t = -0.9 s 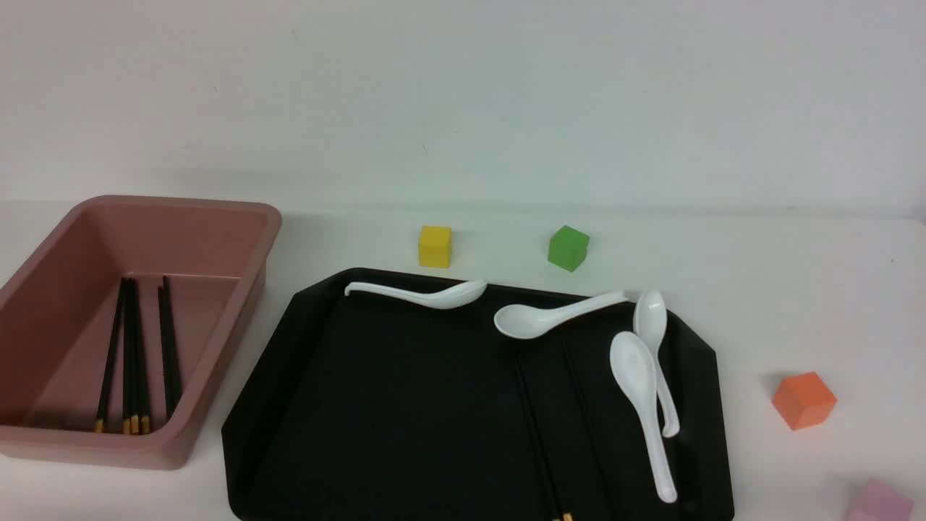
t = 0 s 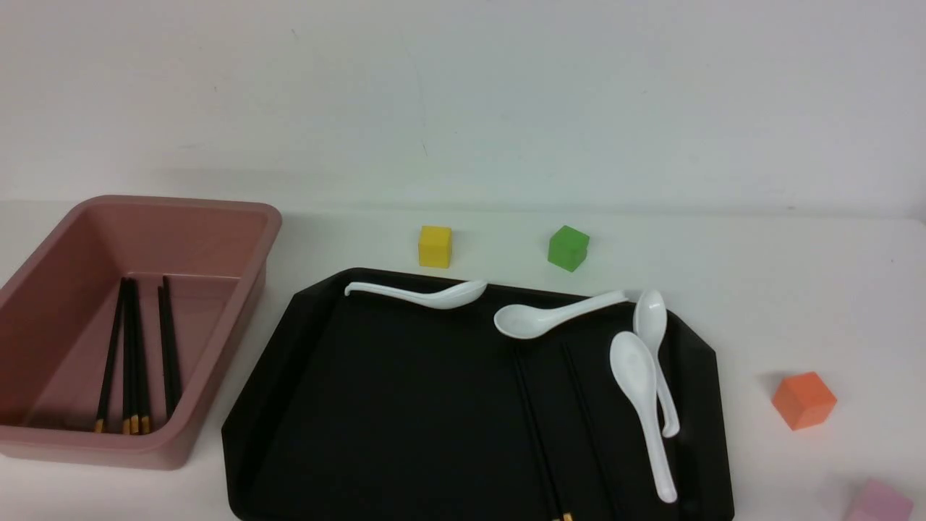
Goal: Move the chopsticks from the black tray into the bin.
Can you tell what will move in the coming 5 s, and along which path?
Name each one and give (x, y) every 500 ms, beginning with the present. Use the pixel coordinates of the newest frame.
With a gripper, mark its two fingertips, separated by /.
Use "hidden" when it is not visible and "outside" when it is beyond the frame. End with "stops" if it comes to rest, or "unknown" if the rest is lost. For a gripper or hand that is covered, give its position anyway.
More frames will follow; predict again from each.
black chopstick with gold band: (546, 441) (546, 441) (546, 441) (546, 441) (546, 441) (546, 441) (546, 441) (557, 443) (397, 329) (237, 215) (185, 287)
black chopstick with gold band: (537, 441) (537, 441) (537, 441) (537, 441) (537, 441) (537, 441) (537, 441) (551, 443) (392, 329) (233, 215) (153, 272)
robot's right gripper: outside outside outside outside outside (639, 509)/(640, 509) (545, 458)/(562, 453) (540, 489)/(586, 476) (537, 489)/(554, 484) (268, 282)/(286, 283) (132, 292)/(160, 291)

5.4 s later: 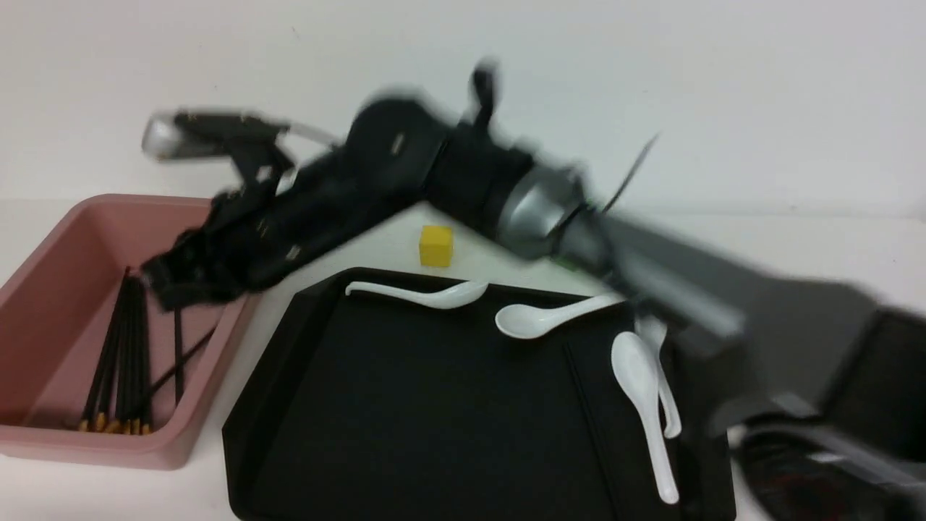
robot's right gripper: (167, 290)/(181, 287) outside outside outside outside outside outside outside stops

